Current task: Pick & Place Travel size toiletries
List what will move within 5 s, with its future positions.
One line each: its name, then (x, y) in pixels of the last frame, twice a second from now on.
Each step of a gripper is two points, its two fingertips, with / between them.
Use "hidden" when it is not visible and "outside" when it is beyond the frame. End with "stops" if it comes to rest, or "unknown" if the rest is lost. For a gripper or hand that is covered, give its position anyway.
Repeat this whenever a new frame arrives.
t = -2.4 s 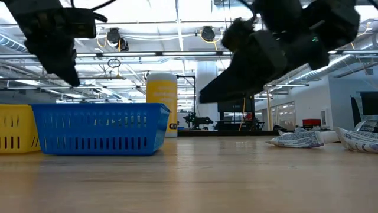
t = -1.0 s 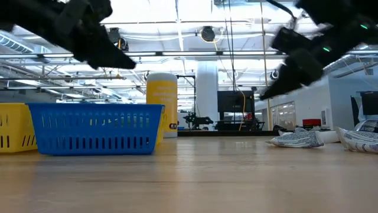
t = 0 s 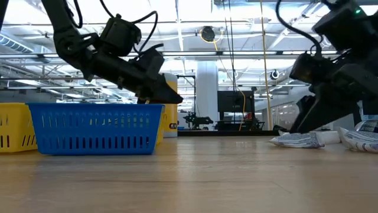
small white toothpaste tube: (305, 140) (299, 141) (278, 140) (272, 137) (221, 93) (196, 86) (199, 84) (192, 81) (163, 85) (122, 97) hidden
robot's left gripper: (183, 101)/(184, 101) (184, 100)/(184, 100) (185, 100)/(185, 99) (186, 99)/(186, 98) (193, 89)/(193, 71) (191, 94)/(194, 80) (195, 84)/(195, 79) (195, 83)/(195, 82) (149, 77)/(149, 76) (124, 102)/(125, 101) (127, 118)/(130, 113)
robot's right gripper: (299, 132)/(291, 135) (292, 138)/(286, 137) (294, 134)/(289, 135) (280, 140)/(278, 140) (220, 101)/(220, 99) (200, 92)/(202, 89) (199, 89)/(201, 86) (201, 91)/(203, 85) (217, 74)/(221, 64) stops

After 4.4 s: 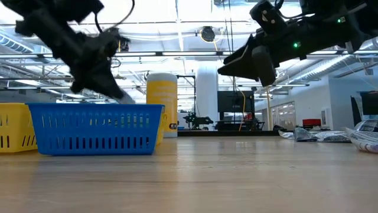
dark toiletry tube: (305, 135) (305, 135) (305, 135) (305, 135) (305, 135) (302, 135) (280, 128) (254, 115) (249, 104) (245, 94) (222, 100)
robot's left gripper: (122, 99)/(122, 98) (126, 118)/(129, 114) (120, 100)/(125, 89) (160, 78)/(162, 73) (171, 99)/(173, 96) (171, 99)/(173, 95) (175, 90)/(177, 87) (192, 66)/(194, 61) (232, 82)/(237, 79) (239, 88)/(241, 87) (221, 86)/(221, 85)
robot's right gripper: (218, 72)/(223, 63) (218, 72)/(223, 63) (218, 73)/(223, 65) (243, 74)/(253, 70) (303, 108)/(314, 106) (290, 135)/(304, 135) (266, 130)/(268, 130) (252, 107)/(252, 107) (241, 84)/(241, 84) (242, 83)/(241, 83) (240, 54)/(238, 57)

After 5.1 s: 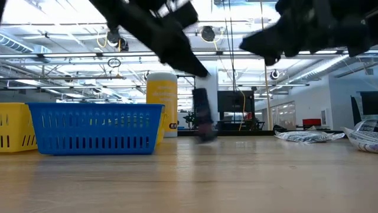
dark toiletry tube: (203, 115) (190, 137) (190, 137) (190, 137) (190, 137) (190, 137) (200, 137) (205, 136) (204, 136) (198, 136) (187, 92)
robot's left gripper: (208, 77)/(208, 76) (164, 45)/(163, 44) (184, 106)/(193, 101) (180, 126)/(190, 124) (185, 127)/(192, 123) (177, 125)/(182, 123) (192, 135)/(194, 134) (208, 128)/(214, 126) (210, 135)/(224, 135) (211, 139)/(216, 140) (201, 89)/(204, 87)
robot's right gripper: (242, 38)/(238, 44) (248, 42)/(242, 50) (248, 59)/(244, 65) stops

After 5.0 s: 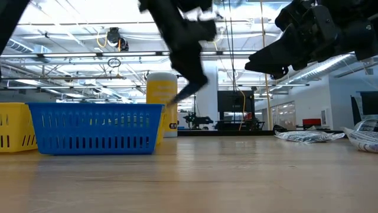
blue plastic basket: (96, 128) (96, 128) (96, 128) (93, 128) (92, 128) (92, 128) (92, 128) (91, 129) (91, 129) (88, 129) (84, 129)
yellow plastic basket: (18, 127) (18, 127) (18, 127) (15, 128) (14, 128) (14, 128) (14, 128) (14, 129) (14, 129) (12, 129) (10, 129)
dark toiletry tube: (187, 92) (194, 138) (194, 138) (198, 138) (200, 137) (197, 105) (193, 64) hidden hidden hidden hidden
robot's left gripper: (201, 89)/(204, 87) (162, 58)/(162, 58) (202, 92)/(191, 96) (201, 135)/(188, 143) (201, 137)/(193, 142) (208, 129)/(205, 131) (169, 55)/(167, 55) (20, 86)/(12, 85) outside (68, 76)/(50, 71) (111, 61)/(105, 60)
robot's right gripper: (248, 58)/(244, 66) (249, 61)/(245, 68) (249, 61)/(245, 69) (249, 61)/(245, 68) (249, 60)/(245, 68) (249, 61)/(245, 68) (249, 61)/(245, 69) (249, 61)/(245, 69) (246, 51)/(242, 59) (228, 68)/(222, 78) (173, 104)/(171, 110)

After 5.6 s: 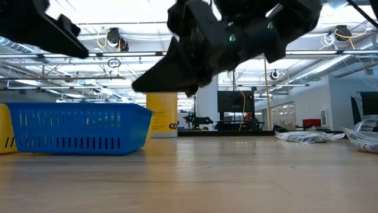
robot's left gripper: (89, 55)/(79, 51) (95, 69)/(95, 67) (120, 110)/(120, 110) (125, 125)/(126, 124) (124, 116)/(124, 115) (129, 69)/(129, 69) (124, 58)/(124, 58) stops
robot's right gripper: (133, 88)/(134, 89) (158, 91)/(158, 91) (164, 79)/(164, 79) outside (194, 7)/(194, 7) (249, 36)/(249, 36) (334, 134)/(338, 133) (355, 146)/(365, 147) (376, 146)/outside (376, 145)/(376, 145) (356, 74)/(356, 74)

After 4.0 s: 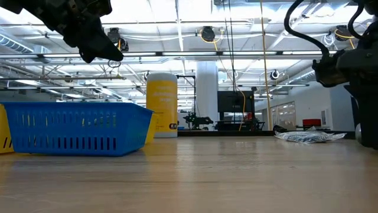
white printed tube: hidden hidden hidden hidden hidden hidden (345, 102) (227, 5) (206, 5) (207, 4) (207, 8)
robot's left gripper: (124, 58)/(124, 58) (124, 59)/(124, 58) (124, 59)/(124, 58) (123, 59)/(123, 58) (123, 59)/(123, 58) (123, 59)/(123, 58) (124, 58)/(123, 57) (165, 37)/(164, 32) (194, 30)/outside (211, 3)/outside outside
robot's right gripper: (376, 146)/outside (376, 145)/(376, 145) (356, 74)/(356, 74) outside outside outside (340, 102)/(340, 102) outside outside stops

